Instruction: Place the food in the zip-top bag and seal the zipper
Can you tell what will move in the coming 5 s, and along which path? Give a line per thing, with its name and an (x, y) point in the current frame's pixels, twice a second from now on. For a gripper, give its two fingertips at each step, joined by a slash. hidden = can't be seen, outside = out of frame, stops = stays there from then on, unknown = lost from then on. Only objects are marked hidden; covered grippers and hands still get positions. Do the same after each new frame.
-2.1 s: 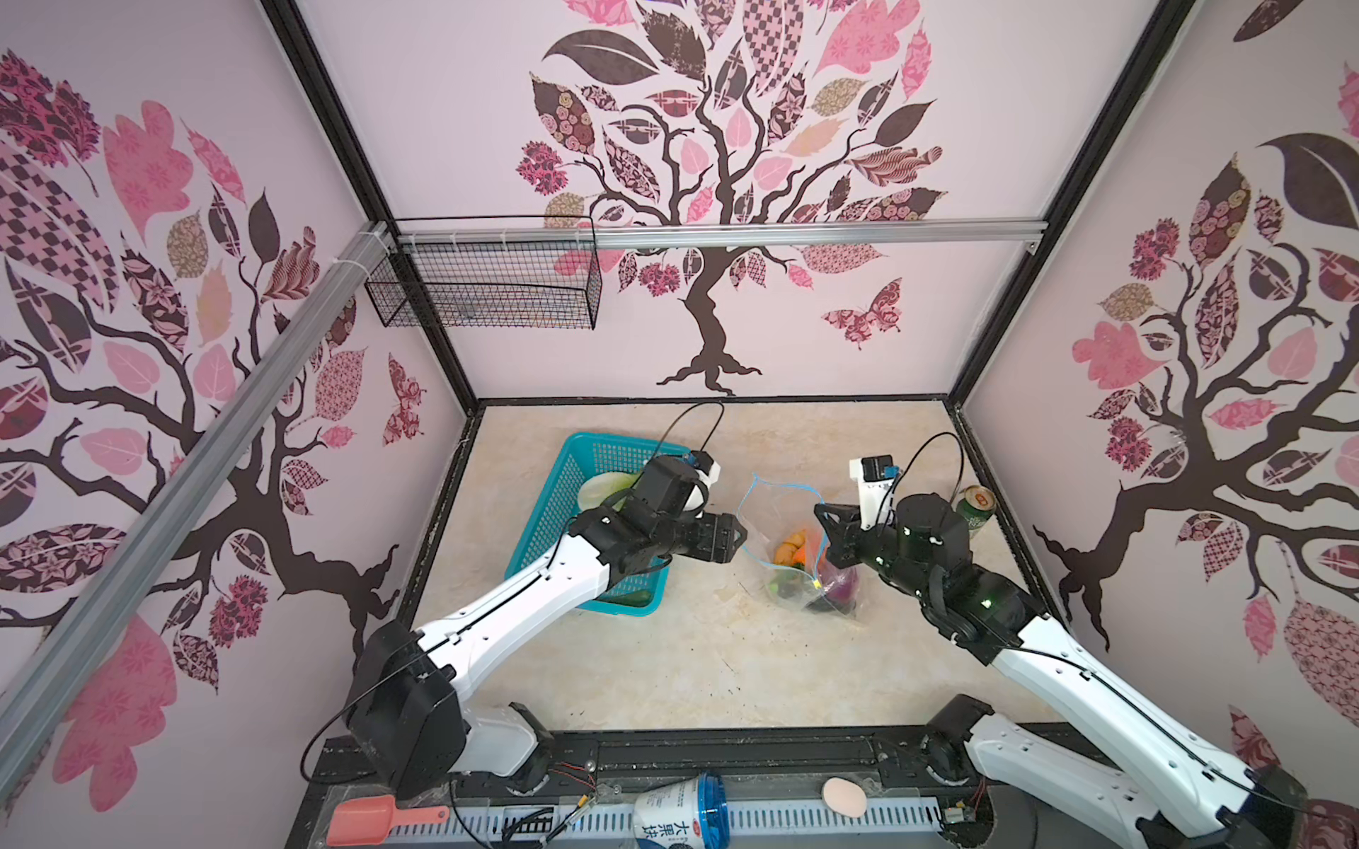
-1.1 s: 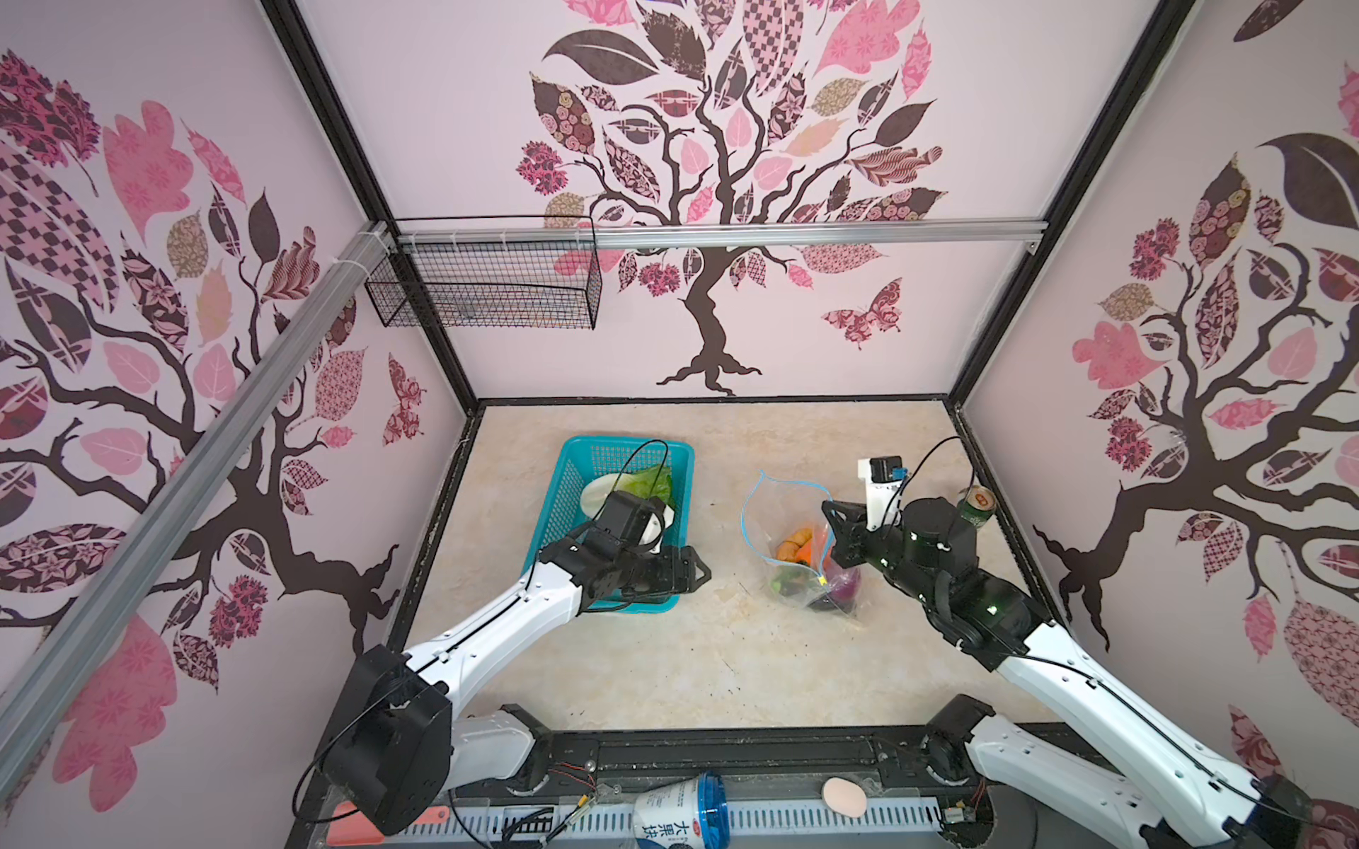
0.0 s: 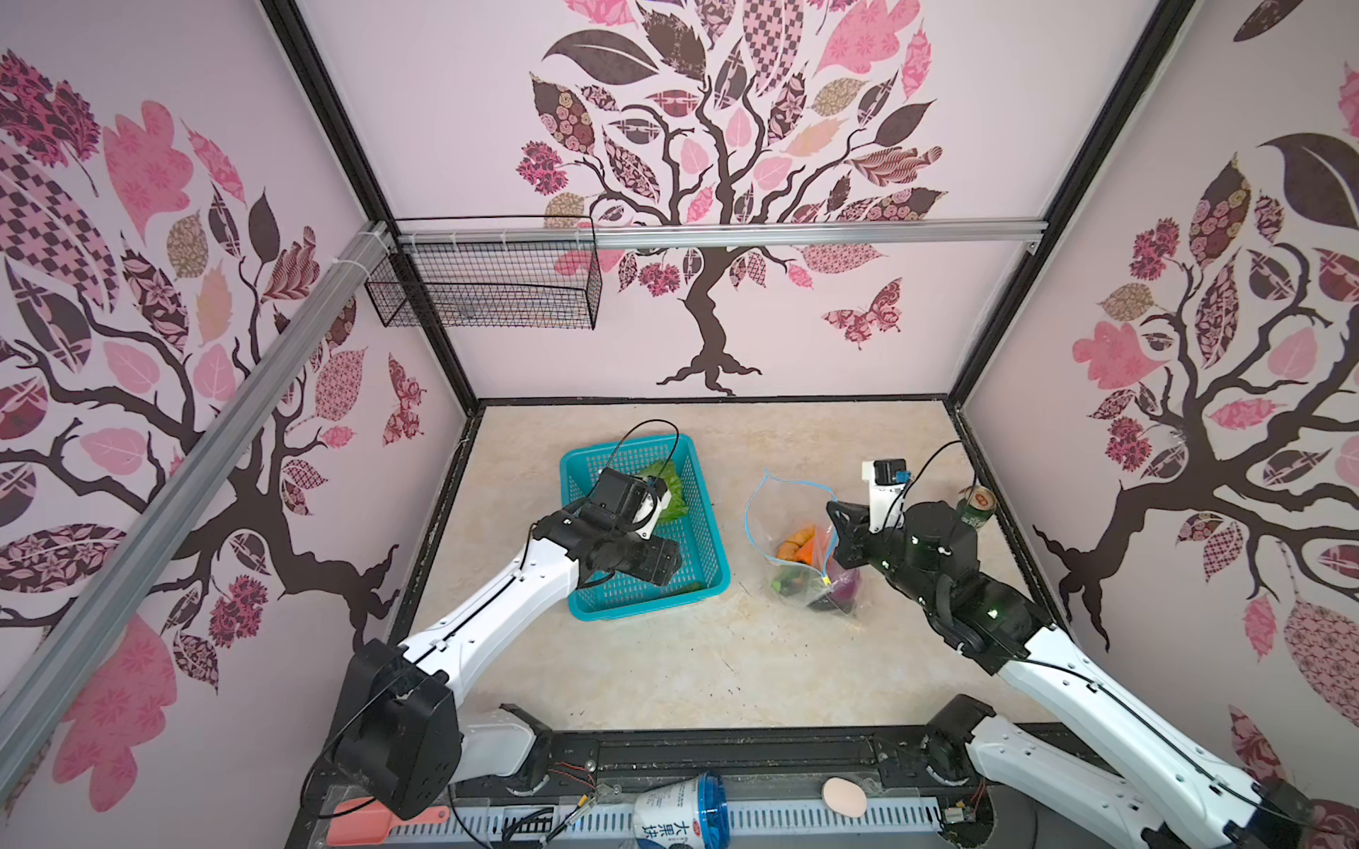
teal plastic basket: (641, 524) (641, 524) (643, 528) (643, 529) (643, 529) (643, 529) (643, 529) (632, 526) (607, 518) (595, 516) (595, 516)
napa cabbage: (639, 497) (639, 497) (643, 501) (643, 501) (643, 501) (643, 501) (643, 501) (630, 499) (596, 493) (584, 495) (584, 495)
robot's left gripper: (643, 550)/(679, 564) (657, 561)/(685, 581) (668, 566)/(693, 591) (671, 558)/(694, 586) (645, 544)/(673, 567) (623, 528)/(660, 545) (537, 522)/(575, 517) (562, 518)/(567, 516) (530, 545)/(535, 539) (509, 554)/(544, 524) (597, 517)/(631, 511)

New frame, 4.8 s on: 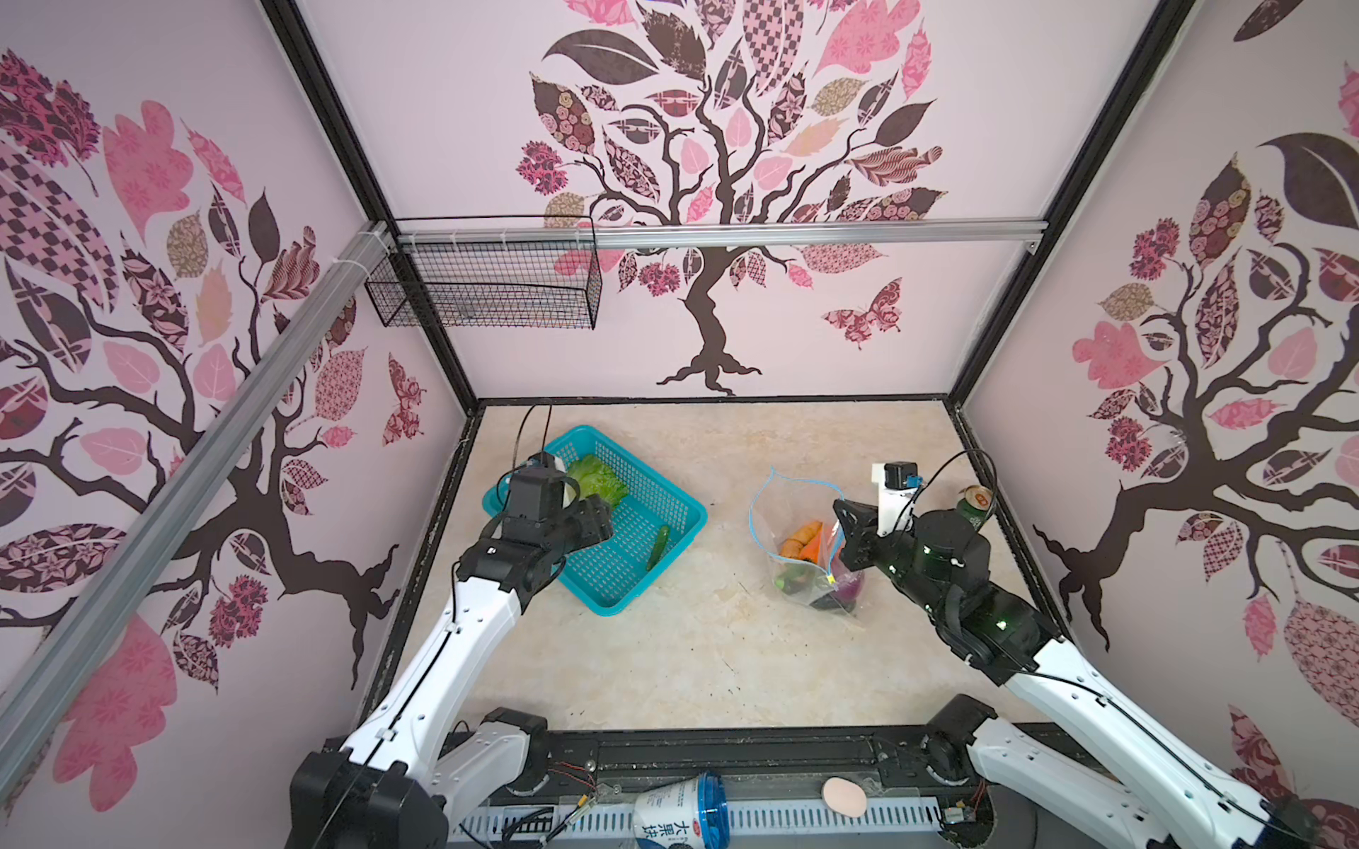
small green cucumber: (658, 545) (658, 545) hidden hidden hidden (692, 486) (794, 520) (800, 541) (794, 553) stops
robot's left gripper: (571, 520)/(608, 509) (637, 531)/(667, 534) (641, 550)/(668, 555) (659, 552)/(663, 553) (663, 515)/(665, 515) (696, 493)/(697, 493) (793, 527)/(795, 527) (776, 540)/(799, 547) (713, 480)/(765, 500) (593, 467)/(645, 480) (528, 487)/(578, 484)

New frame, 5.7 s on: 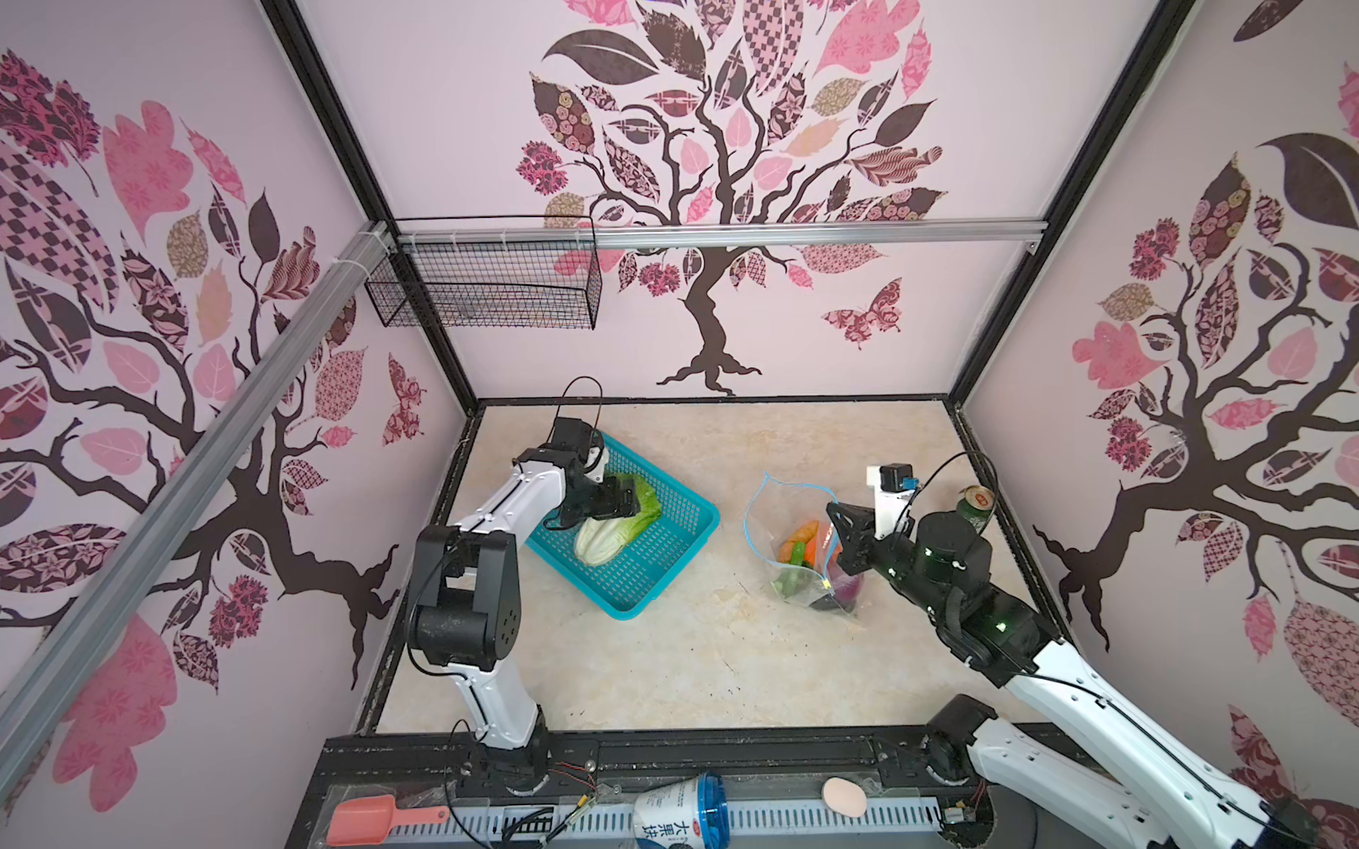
napa cabbage: (618, 520) (621, 523) (622, 524) (615, 501) (607, 469) (615, 455) (665, 424) (749, 450) (764, 478) (769, 500) (772, 515)
small green cucumber: (796, 554) (796, 554) (796, 554) (794, 555) (775, 550) (749, 539) (743, 541) hidden hidden hidden hidden
clear zip-top bag: (805, 548) (805, 548) (805, 548) (802, 548) (785, 535) (761, 516) (756, 526) (760, 529) (765, 531) stops
robot's left gripper: (592, 515)/(636, 508) (598, 528)/(646, 525) (597, 542)/(641, 542) (602, 527)/(627, 527) (599, 475)/(624, 473) (603, 474)/(626, 474) (673, 447)/(693, 453) (755, 481)/(777, 494) (756, 494)/(778, 506) (750, 515)/(784, 537) (735, 530)/(782, 561)
robot's right gripper: (829, 506)/(829, 506) (828, 506)/(829, 506) (829, 506)/(829, 506) (828, 506)/(829, 506) (803, 483)/(804, 483) (788, 467)/(789, 467) (788, 491)/(788, 491) (790, 489)/(790, 489) (791, 488)/(792, 488) (800, 505)/(801, 506) (802, 512)/(803, 512)

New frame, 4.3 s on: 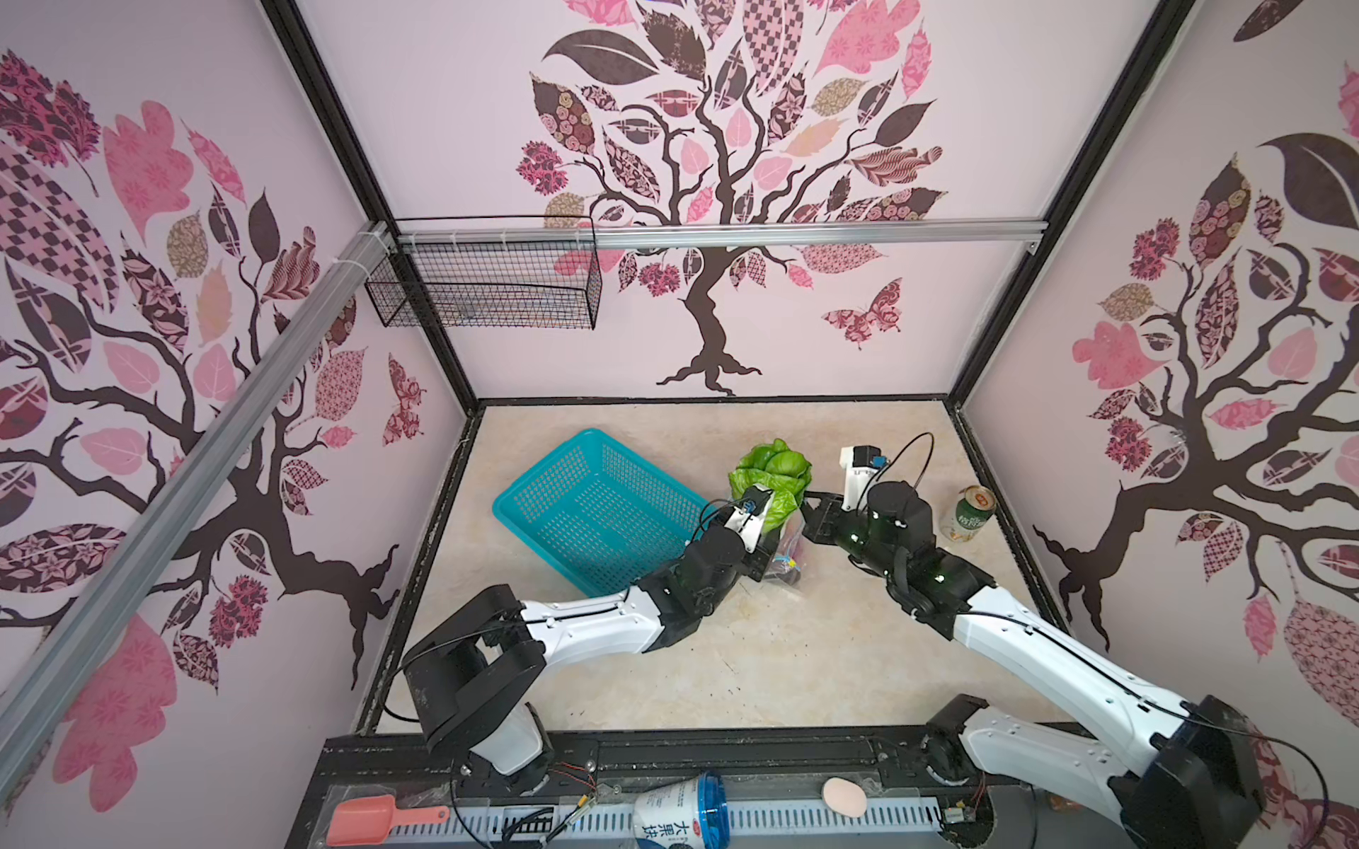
napa cabbage: (769, 495) (771, 509) (773, 524) (771, 524) (771, 524) (772, 523) (774, 514) (771, 505) (762, 509) (755, 514) (753, 522)
robot's left gripper: (753, 506)/(781, 523) (744, 528)/(789, 560) (709, 521)/(760, 546) (710, 550)/(728, 553) (710, 559)/(730, 559) (731, 539)/(732, 539) (735, 509)/(736, 509) (731, 490)/(732, 490) (731, 493)/(731, 493) (720, 474)/(721, 474) (708, 468)/(709, 468)
robot's right gripper: (795, 495)/(796, 495) (801, 513)/(801, 514) (802, 511)/(802, 511) (801, 512)/(802, 512) (801, 513)/(802, 513) (801, 514)/(801, 514) (814, 488)/(815, 488) (819, 473)/(820, 473) (805, 468)/(806, 468) (794, 454)/(795, 454) (798, 479)/(822, 466)

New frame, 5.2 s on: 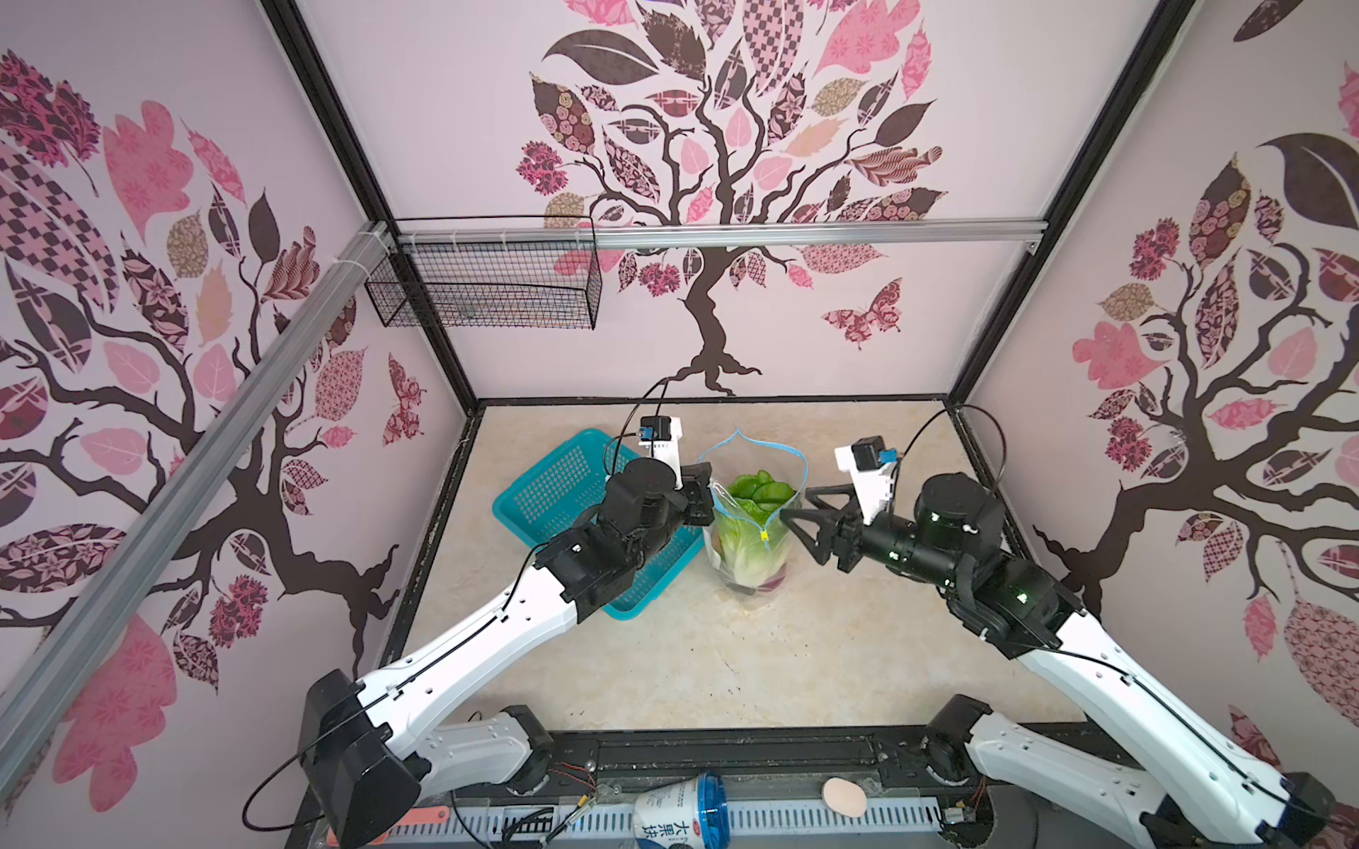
clear zip-top bag: (754, 516) (754, 516) (752, 518) (756, 519) (754, 523) (753, 529) (756, 537) stops
robot's left gripper: (708, 467)/(709, 467) (708, 466)/(709, 466) (706, 467)/(707, 467) (707, 470)/(708, 470) (698, 469)/(747, 482) (741, 454)/(767, 497) (765, 493)/(778, 527) (777, 507)/(784, 526) (773, 514)/(775, 520) (771, 499)/(780, 527) (793, 504)/(798, 530)
robot's right gripper: (781, 513)/(804, 494) (757, 552)/(779, 532) (747, 556)/(770, 539) (773, 527)/(774, 526) (787, 523)/(788, 522) (774, 532)/(774, 531) stops

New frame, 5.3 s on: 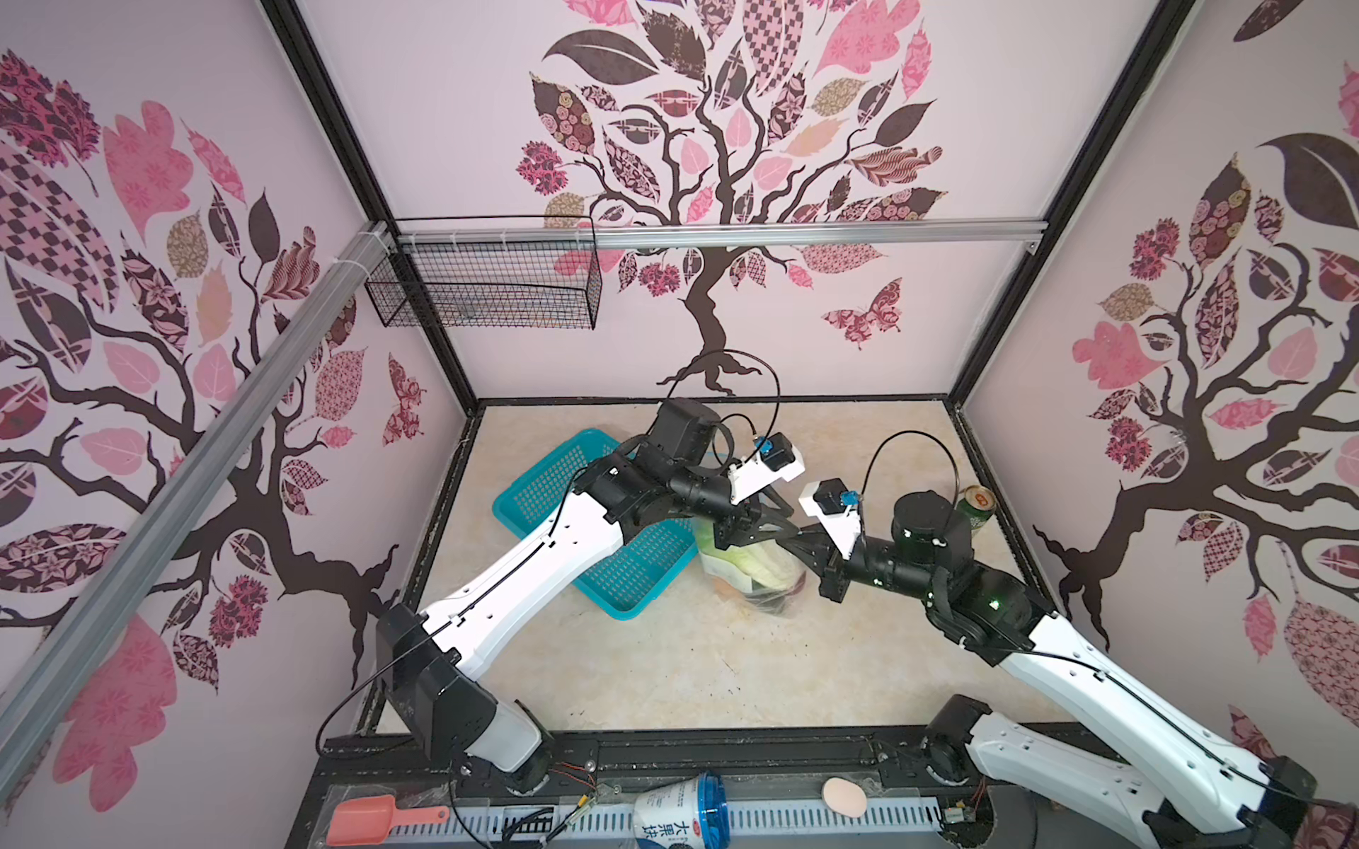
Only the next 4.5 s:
napa cabbage: (752, 552) (752, 552) (752, 552) (753, 550) (755, 545) (759, 539) (764, 533) (769, 526) stops
clear zip-top bag: (752, 548) (752, 548) (752, 548) (753, 548) (755, 548) (759, 543) (760, 539) (762, 533) (762, 527) (764, 514)
robot's left gripper: (791, 514)/(795, 532) (787, 520)/(790, 530) (784, 523)/(785, 526) (771, 519)/(772, 522) (738, 502)/(739, 504) (708, 491)/(710, 493) (683, 486)/(684, 488) (677, 483)/(678, 485) (649, 467)/(679, 494) (544, 455)/(588, 457)
robot's right gripper: (776, 538)/(776, 538) (776, 537)/(776, 537) (777, 534)/(777, 534) (783, 532)/(783, 531) (795, 521)/(795, 520) (811, 505)/(812, 505) (818, 494)/(818, 493) (835, 481)/(835, 481) (825, 474)/(825, 474) (829, 452)/(829, 452)

